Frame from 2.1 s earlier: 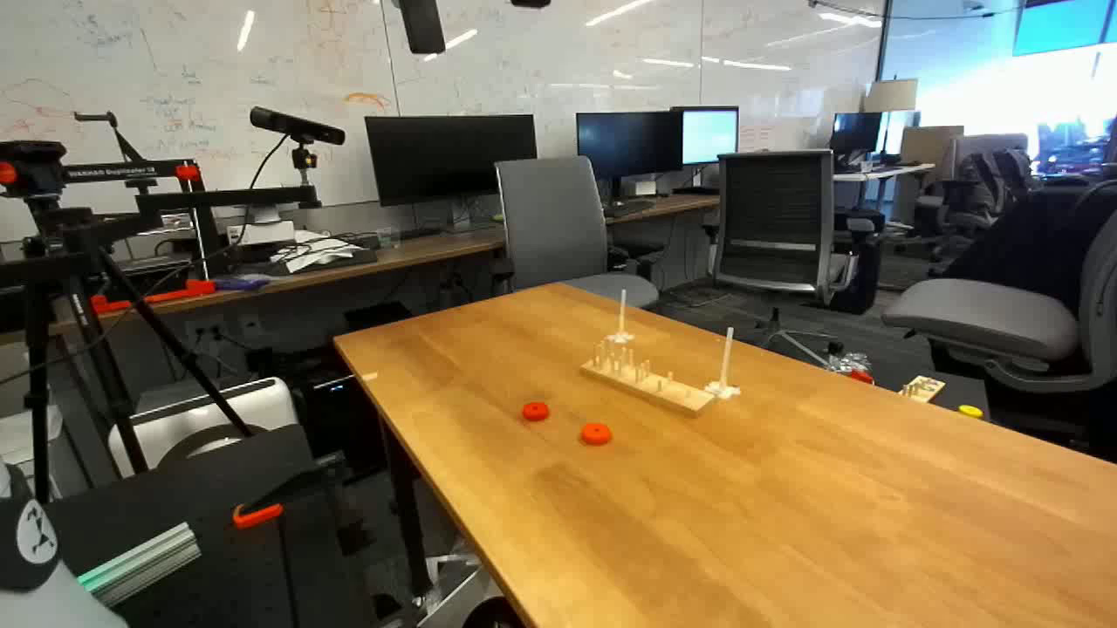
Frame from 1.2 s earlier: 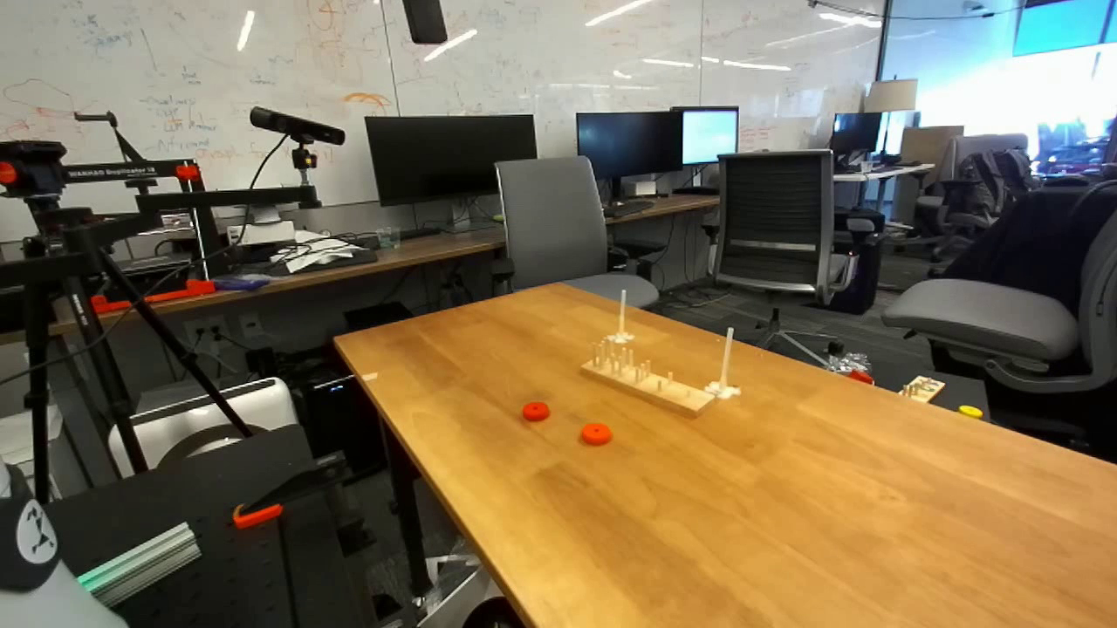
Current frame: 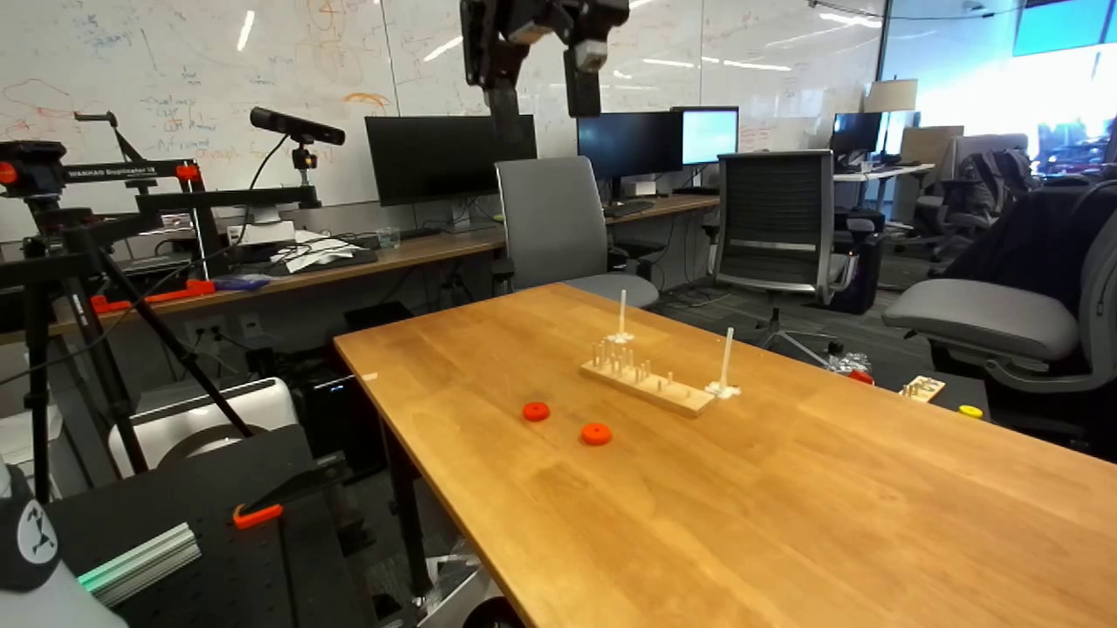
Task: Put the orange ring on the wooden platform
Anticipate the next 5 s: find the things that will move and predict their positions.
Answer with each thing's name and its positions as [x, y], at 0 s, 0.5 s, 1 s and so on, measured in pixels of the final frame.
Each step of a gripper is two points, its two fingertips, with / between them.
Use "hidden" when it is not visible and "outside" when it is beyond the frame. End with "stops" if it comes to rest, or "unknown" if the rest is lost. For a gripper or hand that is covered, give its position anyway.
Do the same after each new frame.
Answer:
gripper: [587, 112]/[512, 137] [627, 135]/[557, 156] [628, 229]/[576, 235] [650, 348]/[607, 340] [638, 410]/[598, 396] [633, 422]/[593, 406] [616, 428]/[586, 403] [598, 436]/[580, 401] [600, 445]/[583, 408] stops

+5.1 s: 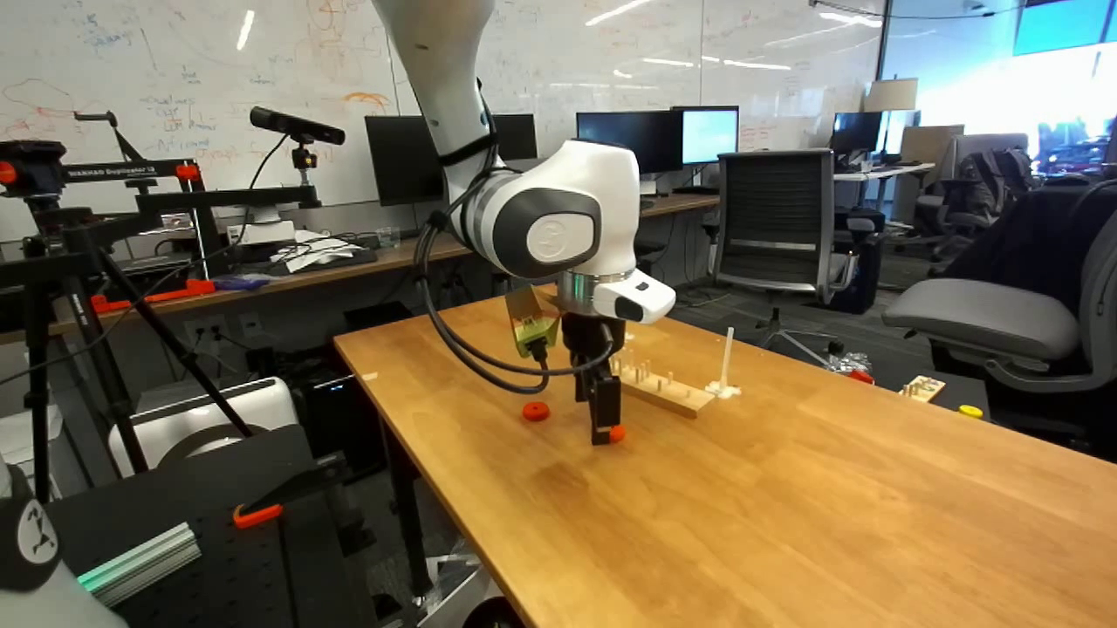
gripper: [599, 442]/[582, 402] [594, 435]/[580, 399] [604, 436]/[594, 403] [614, 446]/[605, 413] [615, 451]/[606, 424] [616, 451]/[609, 433] [616, 450]/[608, 432] [617, 450]/[603, 419] [619, 458]/[602, 422] [620, 477]/[600, 435] [613, 471]/[591, 428]

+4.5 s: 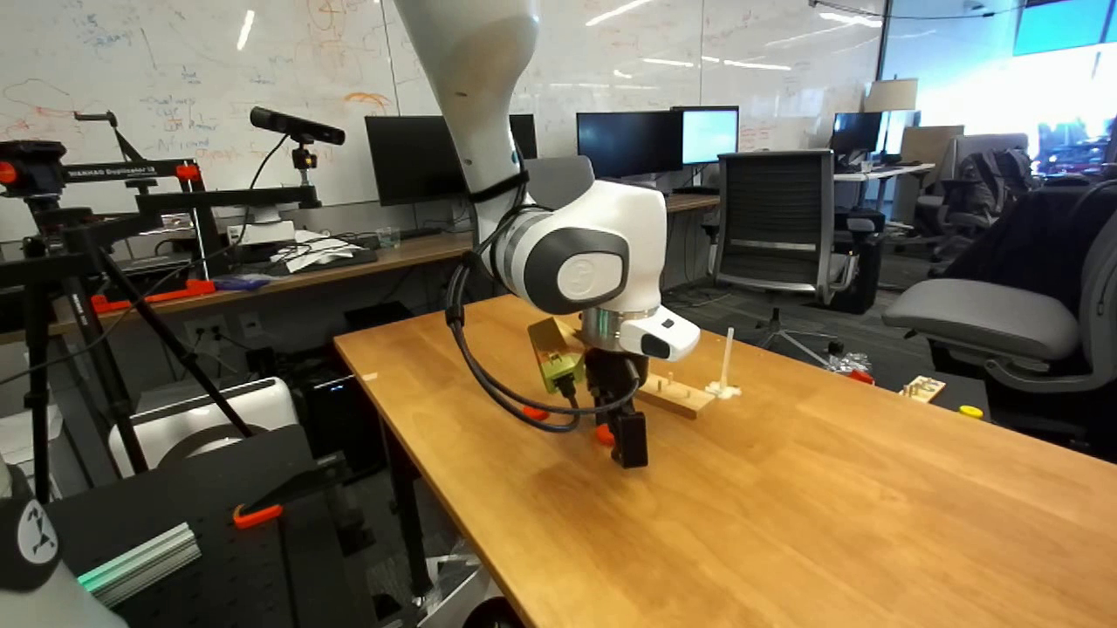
orange ring: [611, 434] hidden hidden [611, 434] [610, 434] [609, 434] [609, 431] [607, 427] [607, 406] [619, 380] [634, 377]
gripper: [620, 477]/[600, 435] [612, 469]/[590, 427] [601, 454]/[579, 413] [605, 440]/[584, 401] [608, 438]/[588, 400] [615, 447]/[597, 409] [616, 445]/[606, 423] [615, 440]/[607, 422] [610, 420]/[603, 403] [624, 385]/[619, 371] [636, 383]/[634, 370]

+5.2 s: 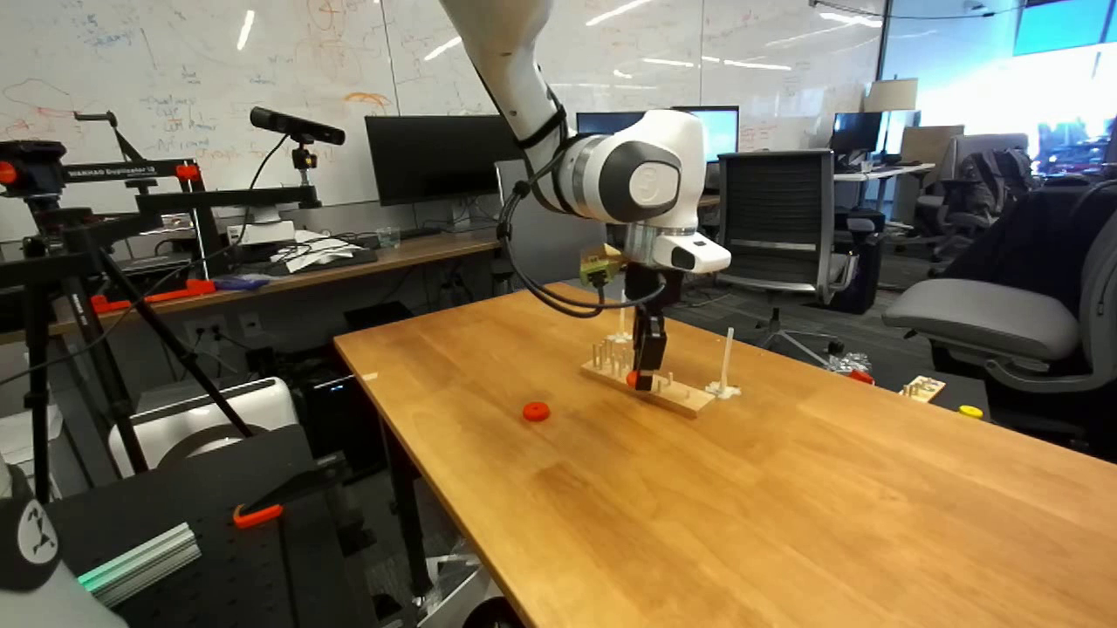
orange ring: [639, 380] [663, 403] [672, 417] [658, 416] [644, 415] [638, 404] [634, 383] [632, 370] [633, 359] [649, 343] [650, 358]
gripper: [643, 389]/[640, 376] [688, 420]/[677, 413] [682, 423]/[664, 421] [662, 419]/[644, 418] [662, 419]/[643, 418] [653, 411]/[635, 410] [651, 386]/[630, 387] [651, 372]/[628, 375] [647, 362]/[626, 363] [665, 343]/[647, 340] [666, 363]/[647, 360]

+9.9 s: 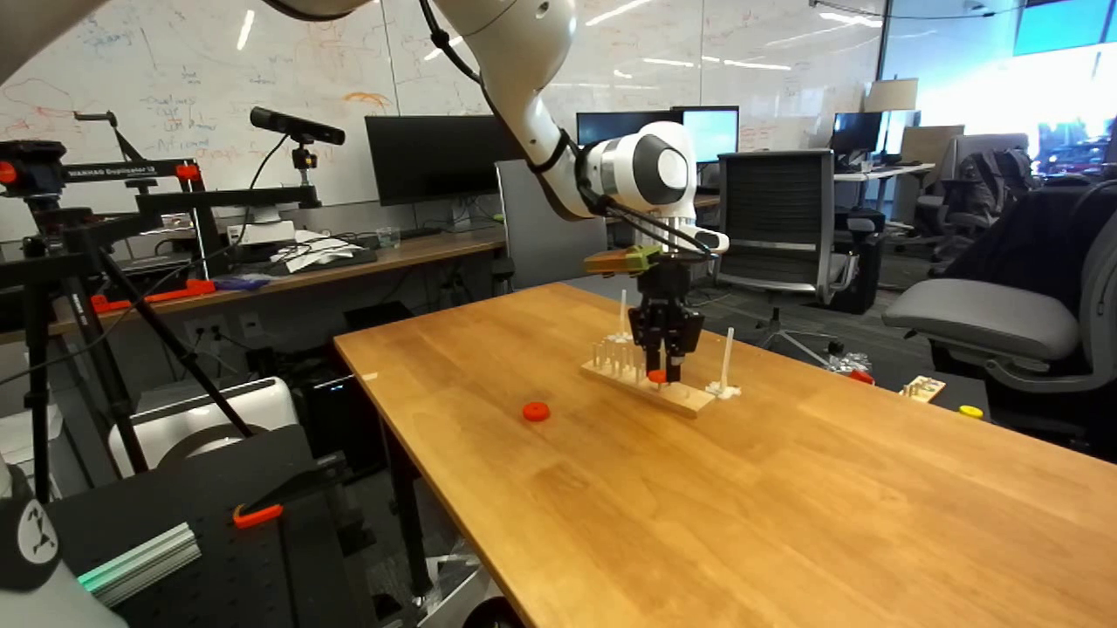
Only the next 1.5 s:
gripper: [674, 381]/[655, 377] [670, 387]/[651, 383] [675, 387]/[648, 381] [692, 355]/[650, 348]

